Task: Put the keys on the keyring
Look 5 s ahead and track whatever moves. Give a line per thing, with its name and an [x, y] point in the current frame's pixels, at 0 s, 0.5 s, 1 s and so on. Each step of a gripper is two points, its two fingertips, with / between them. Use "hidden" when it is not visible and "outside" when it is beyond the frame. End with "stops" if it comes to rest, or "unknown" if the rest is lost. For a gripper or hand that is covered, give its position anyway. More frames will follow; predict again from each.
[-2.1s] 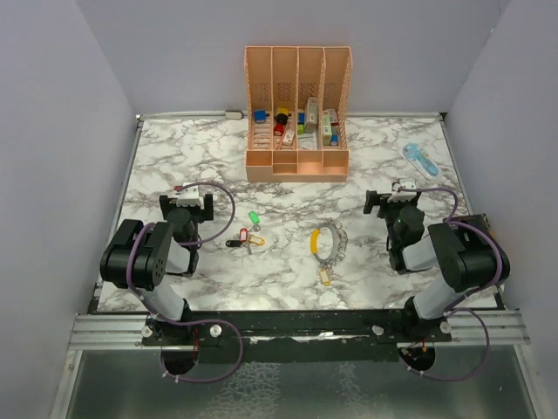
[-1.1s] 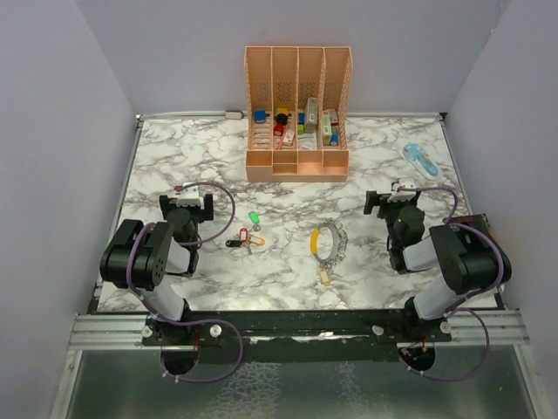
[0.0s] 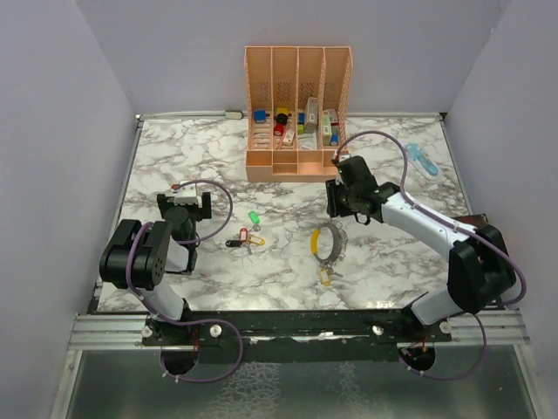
large metal keyring with yellow sleeve: [329, 245] [329, 245] [329, 245] [329, 245] [329, 245] [329, 245] [326, 241] [307, 223] [289, 204] [264, 174] [251, 189]
robot's left gripper: [171, 196]/[201, 195] [172, 196]/[201, 195] [172, 196]/[201, 195] [172, 196]/[201, 195] [172, 196]/[201, 195] [172, 196]/[201, 195] [172, 196]/[201, 195] [178, 184]/[208, 187] [198, 150]/[225, 160] [205, 136]/[231, 146] [228, 150]/[246, 165]
robot's right gripper: [328, 211]/[338, 209] [318, 214]/[325, 213] [319, 214]/[326, 213] [325, 214]/[329, 213] [327, 218]/[333, 217] [331, 219]/[334, 218] [329, 219]/[330, 219] [317, 209]/[318, 210] [298, 182]/[298, 183] [262, 162]/[263, 163] [257, 177]/[257, 178]

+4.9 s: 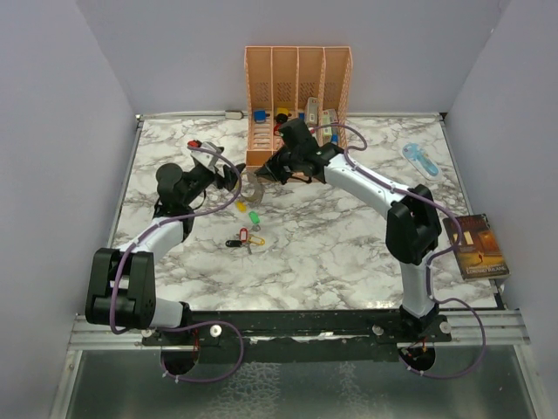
robot's left gripper: [225, 148]/[244, 163] [238, 167]/[251, 185] [241, 179]/[250, 196] [235, 174]/[245, 192] [237, 195]/[244, 210] [238, 194]/[247, 210] [240, 189]/[249, 202] [242, 192]/[246, 198] [245, 196]/[245, 197] [245, 197]/[245, 197] [250, 186]/[250, 187]
robot's right gripper: [256, 173]/[257, 174] [256, 187]/[257, 188] [258, 191]/[258, 192] [260, 194]/[261, 195] [258, 193]/[259, 194] [255, 194]/[256, 195] [253, 194]/[254, 195] [253, 198]/[254, 199] [253, 198]/[254, 199] [254, 201]/[254, 202] [255, 192]/[259, 198]

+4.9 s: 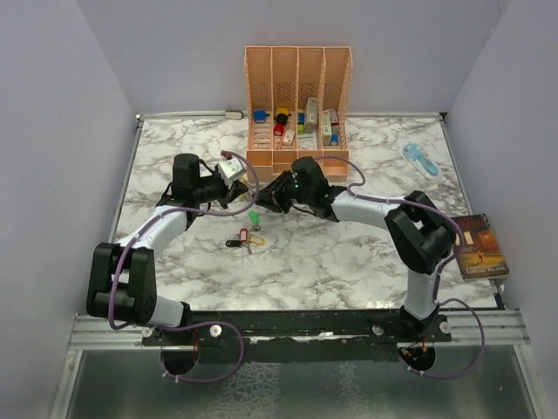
large metal keyring with yellow sleeve: [254, 189] [266, 188] [277, 186] [291, 192] [306, 198] [320, 203] [310, 211] [299, 219] [301, 220] [298, 224] [306, 224]
robot's left gripper: [248, 188]/[248, 188] [257, 186]/[257, 187] [265, 173]/[265, 173] [271, 184]/[271, 184] [295, 152]/[295, 152] [320, 183]/[320, 183] [316, 203]/[316, 203] [302, 206]/[303, 206] [299, 212]/[299, 212] [296, 221]/[296, 221] [302, 216]/[302, 217]
robot's right gripper: [253, 198]/[256, 203] [277, 181]/[283, 183] [298, 180]/[303, 176] [311, 194]/[320, 186] [319, 190]/[330, 183] [334, 187]/[345, 180] [342, 201]/[349, 196] [337, 212]/[344, 207] [329, 219]/[333, 214] [324, 222]/[329, 217] [321, 225]/[325, 221]

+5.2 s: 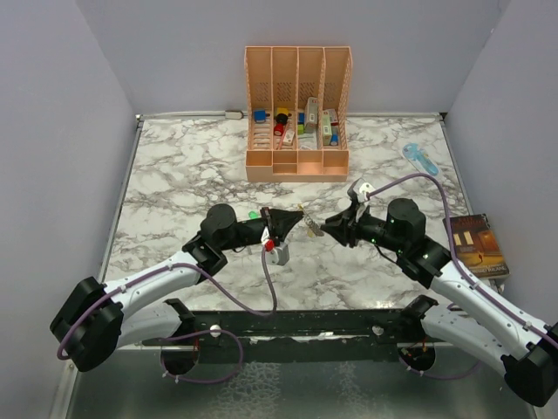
large metal keyring with yellow sleeve: [310, 223] [308, 229] [307, 233] [307, 230] [308, 228] [307, 234] [307, 241] [307, 242] [307, 242] [309, 241] [311, 239]
robot's left gripper: [305, 215]/[305, 215] [305, 219]/[305, 219] [306, 219]/[306, 219] [306, 214]/[306, 214] [305, 213]/[305, 213] [304, 218]/[304, 218] [305, 224]/[305, 224] [305, 226]/[305, 226] [305, 230]/[306, 230] [307, 233]/[307, 234] [311, 230]/[311, 232]
robot's right gripper: [321, 225]/[325, 220] [327, 220]/[330, 215] [324, 219]/[327, 215] [324, 215]/[327, 211] [318, 210]/[321, 206] [314, 223]/[320, 210] [311, 230]/[316, 215] [309, 227]/[312, 215] [308, 227]/[309, 221] stops

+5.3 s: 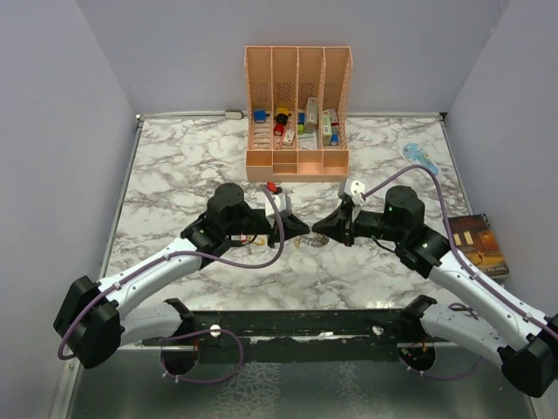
large metal keyring with yellow sleeve: [312, 238] [313, 237] [313, 239] [314, 240] [314, 240] [314, 240] [315, 239] [314, 240] [315, 240] [312, 211] [307, 202]
robot's left gripper: [309, 227]/[310, 229] [311, 224]/[311, 226] [311, 226]/[311, 229] [310, 225]/[310, 230] [311, 225]/[310, 230] [309, 226]/[309, 231] [309, 229]/[308, 230] [308, 229]/[308, 230] [311, 228]/[311, 229] [309, 199]/[310, 200] [300, 182]/[300, 183]
robot's right gripper: [313, 227]/[313, 226] [313, 226]/[313, 225] [312, 226]/[312, 225] [311, 225]/[312, 223] [310, 225]/[310, 224] [309, 226]/[309, 225] [308, 228]/[309, 227] [308, 229]/[308, 228] [312, 220]/[316, 209] [310, 195]/[326, 183] [326, 168]/[344, 162]

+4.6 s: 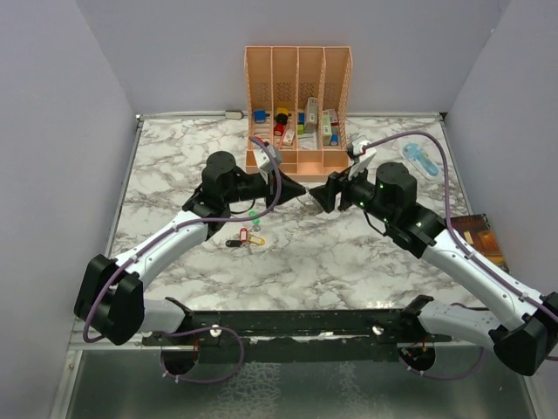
large metal keyring with yellow sleeve: [310, 203] [306, 202] [304, 196] [304, 200] [303, 192] [293, 187] [284, 191] [282, 200] [279, 198] [269, 202] [242, 193]
robot's left gripper: [306, 190]/[306, 190] [299, 185]/[299, 185] [303, 180]/[303, 180] [303, 180]/[303, 180] [308, 181]/[308, 181] [309, 167]/[309, 168] [297, 169]/[297, 169] [285, 180]/[285, 181] [272, 181]/[272, 181] [263, 183]/[263, 184] [233, 178]/[233, 178]
robot's right gripper: [311, 189]/[328, 178] [321, 174]/[337, 166] [314, 195]/[324, 181] [315, 203]/[326, 188] [314, 190]/[317, 185] [308, 180]/[311, 176] [300, 186]/[302, 181] [305, 201]/[312, 186] [311, 217]/[321, 209] [307, 199]/[316, 190] [278, 219]/[284, 213]

